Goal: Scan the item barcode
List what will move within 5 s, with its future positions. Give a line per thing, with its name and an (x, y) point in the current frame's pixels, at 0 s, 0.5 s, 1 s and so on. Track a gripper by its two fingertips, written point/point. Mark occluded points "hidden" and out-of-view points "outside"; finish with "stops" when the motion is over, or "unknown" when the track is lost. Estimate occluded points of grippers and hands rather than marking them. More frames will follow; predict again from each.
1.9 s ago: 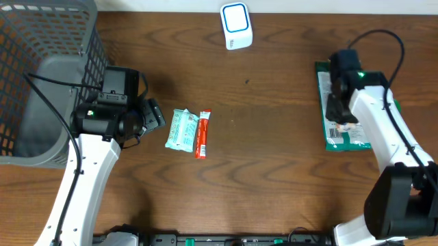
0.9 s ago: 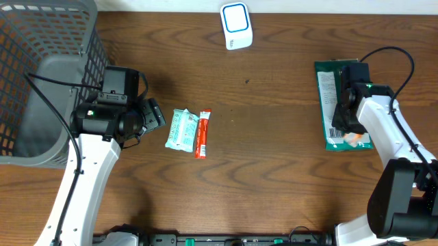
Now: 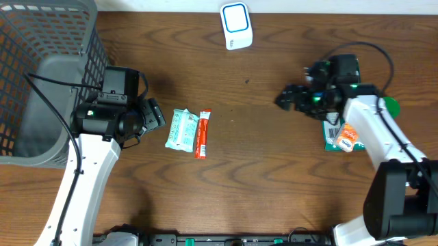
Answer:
red stick sachet: (203, 134) (203, 134) (203, 134) (205, 135) (217, 139) (223, 139) (228, 139) (231, 142) hidden (233, 137) (231, 137)
robot's right gripper: (272, 101)/(297, 108) (213, 121)/(230, 120) (197, 126)/(211, 124) (202, 122)/(215, 121) (222, 127)/(226, 127) (236, 120)/(256, 120) (217, 136)/(235, 135) (233, 155)/(240, 150) (242, 161)/(245, 149) (255, 145)/(260, 135) (251, 143)/(259, 134)

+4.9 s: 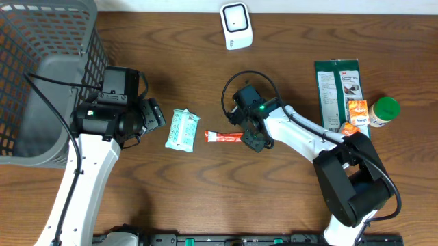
red stick sachet: (231, 137) (231, 137) (231, 137) (231, 137) (231, 137) (232, 135) (235, 131) (233, 131) (231, 131) (233, 125) (237, 117)
robot's left gripper: (127, 128)/(155, 115) (127, 124)/(157, 110) (144, 121)/(161, 115) (177, 120)/(194, 119) (201, 134)/(217, 136) (208, 140)/(223, 143) (215, 145)/(232, 149) (214, 137)/(230, 142) (216, 141)/(225, 143) (220, 144)/(222, 144) (227, 130)/(229, 131)
robot's right gripper: (253, 143)/(260, 134) (251, 130)/(264, 121) (255, 139)/(255, 139) (254, 150)/(254, 150) (251, 147)/(251, 147) (253, 131)/(255, 130) (255, 122)/(262, 121) (260, 123)/(267, 123) (260, 124)/(267, 124) (256, 123)/(262, 123) (255, 123)/(259, 125)

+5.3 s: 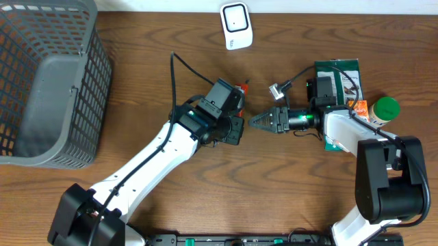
red stick sachet: (240, 111) (238, 112) (240, 112) (242, 110) (241, 108) (238, 106) (240, 102) (242, 98) hidden hidden hidden
robot's left gripper: (233, 129)/(235, 129) (234, 129)/(236, 129) (237, 128)/(239, 128) (239, 125)/(241, 125) (238, 123)/(239, 123) (217, 111)/(233, 112) (164, 96)/(181, 91) (126, 102)/(141, 93) (114, 98)/(137, 87) (109, 100)/(136, 87) (108, 100)/(136, 87)
robot's right gripper: (249, 122)/(250, 123) (244, 119)/(244, 120) (235, 118)/(235, 119) (234, 116)/(235, 117) (234, 116)/(235, 116) (234, 115)/(234, 115) (233, 116)/(233, 116) (246, 105)/(246, 105) (249, 74)/(249, 74) (257, 75)/(257, 75) (264, 74)/(264, 74)

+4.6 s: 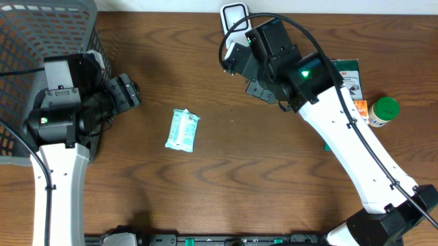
robot's right gripper: (259, 75)/(259, 75) (264, 75)/(264, 75) (265, 75)/(265, 75) (272, 55)/(272, 55) (272, 9)/(272, 9) (261, 13)/(261, 13) (254, 25)/(254, 25) (258, 29)/(258, 29) (258, 30)/(258, 30) (287, 33)/(287, 33) (328, 77)/(328, 77)

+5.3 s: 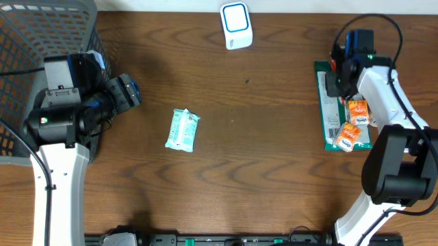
red stick sachet: (337, 82) (322, 94) stops
light teal wipes packet: (182, 130) (182, 130) (182, 130) (182, 130) (182, 131) (182, 135) (185, 141) (185, 141) (200, 135) (217, 129) (218, 129)
robot's left gripper: (108, 100)/(136, 87) (108, 100)/(136, 87) (108, 100)/(136, 87) (108, 100)/(136, 87) (108, 100)/(136, 87) (107, 100)/(136, 87) (107, 100)/(136, 87) (107, 100)/(136, 87) (108, 101)/(136, 88) (137, 110)/(161, 101) (176, 117)/(177, 116)
robot's right gripper: (336, 89)/(339, 89) (324, 95)/(349, 93) (272, 79)/(296, 80) (211, 103)/(226, 100) (178, 122)/(182, 121) (182, 144)/(182, 144) (196, 140)/(197, 140) (184, 136)/(184, 136) (211, 140)/(211, 140) (228, 127)/(228, 127) (228, 127)/(228, 127)

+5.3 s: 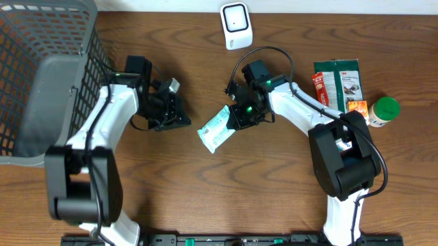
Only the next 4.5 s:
robot's left gripper: (189, 123)/(190, 123) (198, 127)/(199, 127) (202, 127)/(202, 127) (201, 135)/(202, 135) (193, 141)/(194, 140) (184, 128)/(185, 127) (193, 133)/(194, 133) (187, 133)/(188, 133) (170, 123)/(171, 123) (185, 123)/(186, 123)
robot's right gripper: (228, 127)/(228, 127) (227, 127)/(227, 127) (227, 127)/(227, 127) (225, 128)/(225, 128) (225, 129)/(225, 129) (219, 126)/(219, 126) (205, 134)/(205, 134) (206, 136)/(206, 136) (200, 136)/(209, 133) (235, 115)/(253, 115)

